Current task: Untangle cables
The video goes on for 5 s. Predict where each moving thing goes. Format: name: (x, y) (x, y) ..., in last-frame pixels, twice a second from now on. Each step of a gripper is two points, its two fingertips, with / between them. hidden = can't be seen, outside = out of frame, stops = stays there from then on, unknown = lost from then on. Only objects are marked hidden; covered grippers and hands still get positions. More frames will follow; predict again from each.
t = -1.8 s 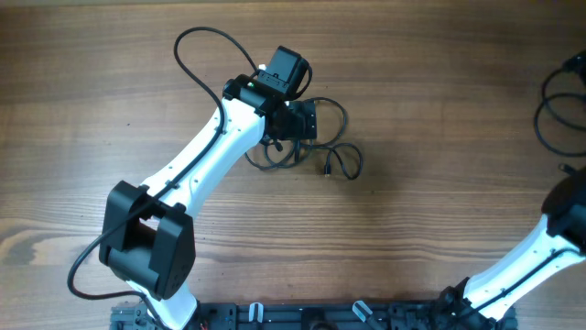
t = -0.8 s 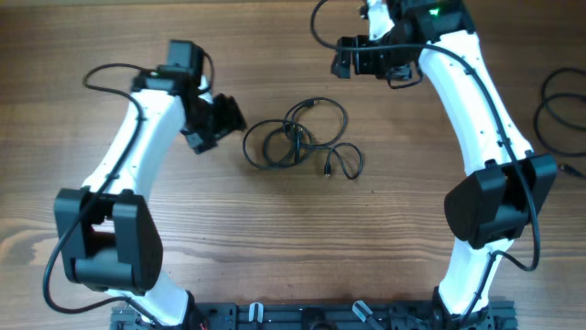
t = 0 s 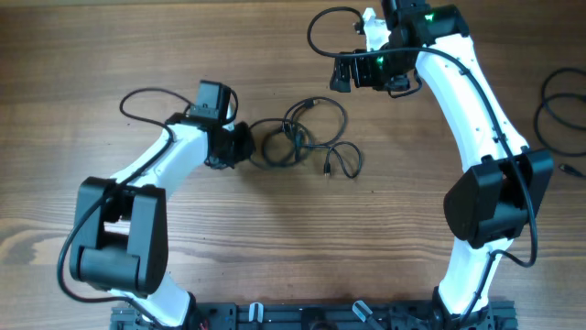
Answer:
thin black cable: (311, 149) (283, 112) (287, 93) (299, 94) (309, 119) (284, 114) (272, 133) (276, 107) (313, 84) (479, 71) (519, 32)
short black cable: (295, 134) (260, 116) (256, 107) (254, 109) (244, 125) (246, 117) (240, 140) (238, 121) (237, 111) (242, 133) (245, 135)
robot's left gripper: (249, 152)/(249, 152) (241, 79)/(241, 79) (237, 79)/(237, 79) (217, 98)/(217, 97) (206, 106)/(206, 106) (228, 98)/(228, 98) (210, 136)/(210, 136) (210, 135)/(211, 135) (210, 134)/(210, 134) (186, 140)/(186, 140) (187, 138)/(187, 138)
robot's right gripper: (332, 86)/(371, 86) (311, 85)/(339, 87) (303, 101)/(309, 101) (381, 66)/(381, 66) (377, 125)/(402, 127) (298, 84)/(330, 61) (244, 120)/(261, 97) (249, 107)/(257, 99) outside outside outside

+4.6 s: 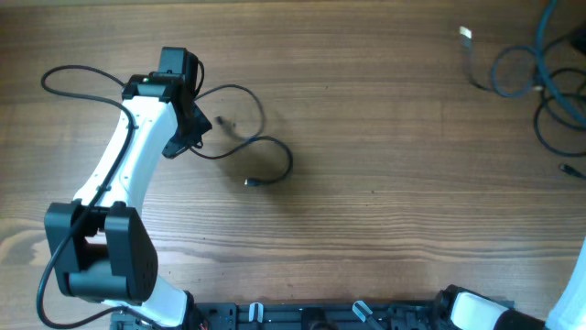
thin black cable: (513, 69) (520, 23) (537, 49) stops
short black cable: (244, 138) (245, 135) (267, 136) (294, 139) (293, 137) (293, 137) (293, 148) (429, 133) (494, 131) (502, 129) (502, 128)
robot's left gripper: (185, 143)/(185, 143) (189, 138)/(189, 138) (203, 131)/(203, 131) (229, 141)/(268, 124) (117, 147)/(149, 108) (118, 152)/(150, 112) stops
robot's right gripper: outside outside (511, 21)/(548, 41) (397, 43)/(431, 56) (257, 138)/(284, 108) (256, 162)/(265, 137) (262, 150)/(263, 148) (398, 63)/(399, 63) (514, 90)/(515, 90) (484, 94)/(525, 115) (399, 91)/(454, 77)

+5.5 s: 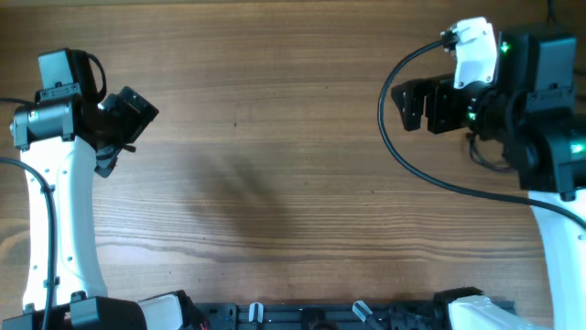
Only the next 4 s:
robot's left gripper: (116, 155)/(148, 116) (116, 155)/(148, 116) (116, 155)/(148, 116) (116, 155)/(148, 116) (113, 157)/(146, 118) (104, 128)/(150, 104) (138, 171)/(184, 162) (146, 181)/(192, 174) (146, 181)/(192, 174)
robot's right gripper: (394, 91)/(447, 79) (430, 146)/(485, 139) (416, 175)/(466, 168) stops

